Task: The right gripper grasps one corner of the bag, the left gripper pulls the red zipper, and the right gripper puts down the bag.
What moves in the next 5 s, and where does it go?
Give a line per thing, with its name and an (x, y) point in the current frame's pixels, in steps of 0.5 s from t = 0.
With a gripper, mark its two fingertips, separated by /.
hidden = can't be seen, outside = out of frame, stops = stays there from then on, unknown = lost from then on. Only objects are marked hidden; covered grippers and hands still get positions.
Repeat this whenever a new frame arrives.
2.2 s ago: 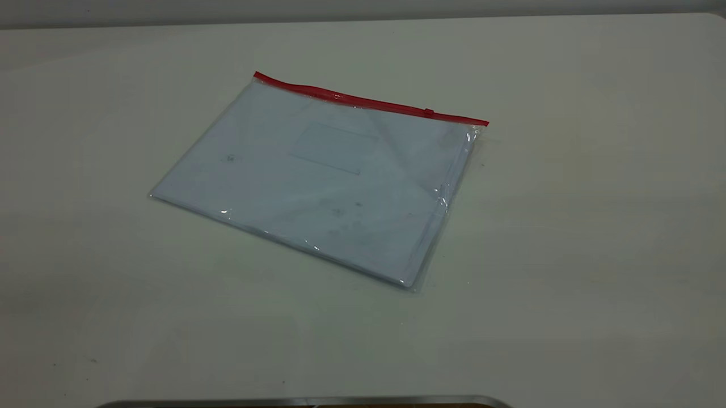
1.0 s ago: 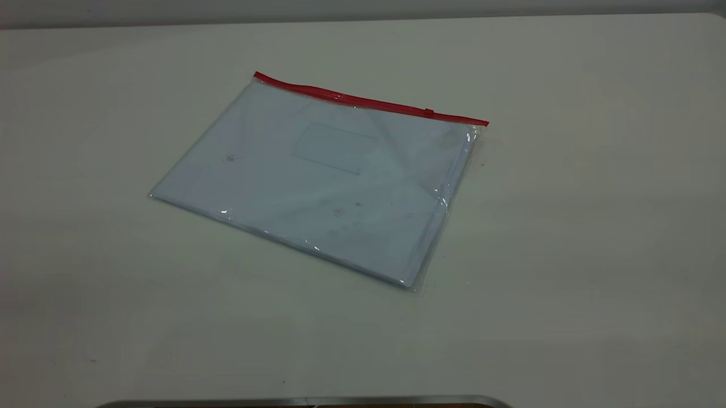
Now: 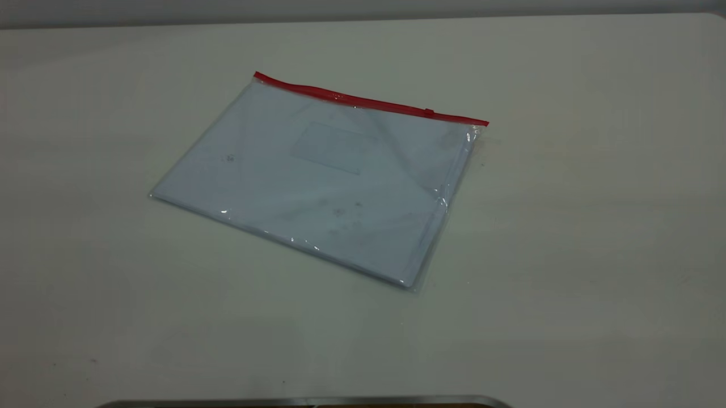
clear document bag with red zipper: (329, 176) (329, 176) (329, 176) (329, 176) (329, 176) (329, 176) (326, 174) (323, 172) (327, 171) (331, 157) (326, 147)
robot's left gripper: outside outside outside outside outside/(221, 3) (212, 1)/(241, 2) outside outside outside/(293, 17) outside/(353, 24) outside/(375, 13)
robot's right gripper: outside outside outside (544, 106)/(577, 120) (508, 127)/(536, 138) (480, 143)/(505, 154) (437, 137)/(462, 144) (439, 132)/(441, 132) (438, 120)/(438, 119) (433, 66)/(433, 65) (423, 67)/(423, 66)

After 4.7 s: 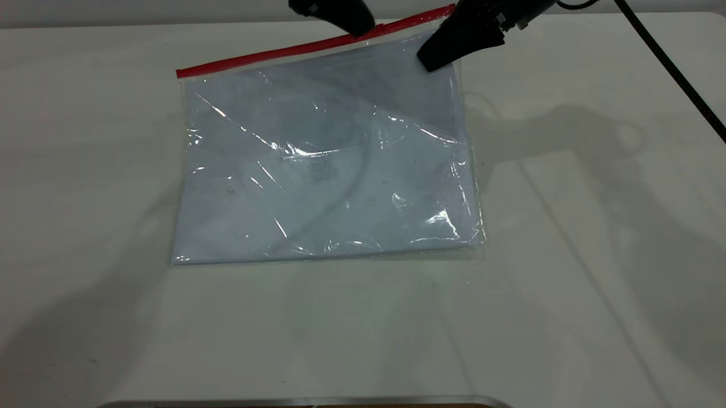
clear document bag with red zipper: (330, 151) (324, 146) (320, 142) (323, 143) (326, 144) (328, 144) (330, 145) (331, 145) (332, 146) (335, 144) (348, 135)
robot's left gripper: outside/(368, 20) outside/(376, 15) outside/(376, 16) (370, 19)/(374, 36) (372, 18)/(375, 29) (379, 6)/(382, 17) outside/(380, 10) (377, 14)/(381, 26) (379, 17)/(381, 29) (380, 22)/(380, 25) (372, 16)/(373, 19)
robot's right gripper: (431, 60)/(431, 60) (423, 64)/(423, 64) (419, 44)/(419, 44) (419, 45)/(419, 44) (422, 45)/(422, 44) (426, 49)/(426, 48) (426, 49)/(426, 48) (427, 50)/(427, 50) (427, 50)/(427, 50) (427, 50)/(427, 50) (448, 33)/(448, 33)

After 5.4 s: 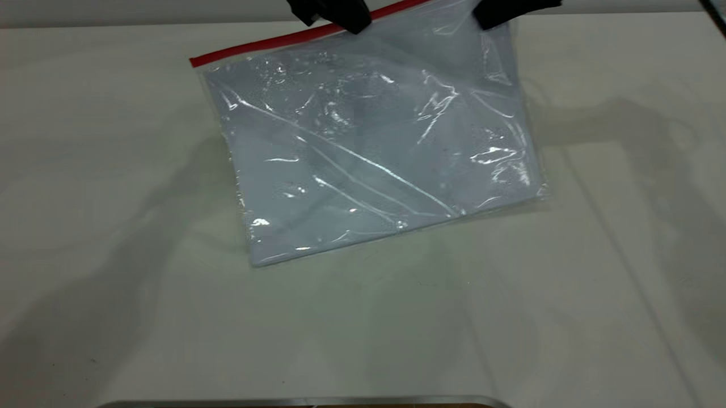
clear document bag with red zipper: (374, 120) (393, 119) (397, 120) (404, 128) (419, 148) (432, 167) stops
robot's left gripper: (363, 13)/(364, 16) (289, 39)/(290, 41) (241, 60)/(241, 62) (228, 62)/(230, 67) (214, 34)/(232, 51) outside outside outside outside outside outside
robot's right gripper: (487, 19)/(487, 19) (510, 13)/(511, 13) (511, 13)/(512, 13) (513, 14)/(514, 14) outside outside outside outside outside outside outside

